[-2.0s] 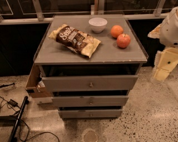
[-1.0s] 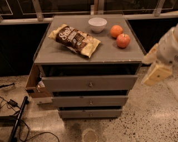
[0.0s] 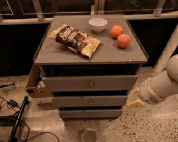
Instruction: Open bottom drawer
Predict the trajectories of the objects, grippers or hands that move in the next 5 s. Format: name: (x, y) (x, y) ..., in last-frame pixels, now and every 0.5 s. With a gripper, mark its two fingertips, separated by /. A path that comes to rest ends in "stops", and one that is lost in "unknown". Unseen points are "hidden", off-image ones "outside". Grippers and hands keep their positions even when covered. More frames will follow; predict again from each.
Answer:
robot gripper: (127, 101)/(127, 105) (125, 111)/(125, 114) (121, 121)/(121, 124) (118, 127)/(118, 130) (117, 130)/(117, 133) (113, 127)/(113, 130) (112, 126)/(111, 129) (111, 125)/(111, 128) (110, 123)/(110, 126) (107, 120)/(108, 125) (105, 118)/(105, 127)

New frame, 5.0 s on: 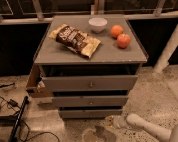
robot gripper: (105, 118)/(105, 127) (108, 111)/(106, 133) (108, 108)/(107, 133) (108, 107)/(106, 131) (107, 107)/(104, 130) (106, 107)/(103, 128) (105, 107)/(103, 126) (105, 107)/(103, 127) (105, 107)/(103, 127) (105, 108)/(103, 127) (105, 108)/(104, 128)

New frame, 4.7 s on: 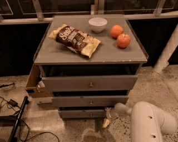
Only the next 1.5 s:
grey drawer with knob: (90, 113) (90, 114) (90, 115) (90, 117)
robot gripper: (105, 108)/(103, 128) (105, 108)/(104, 129) (107, 109)/(107, 131) (109, 112)/(109, 133)

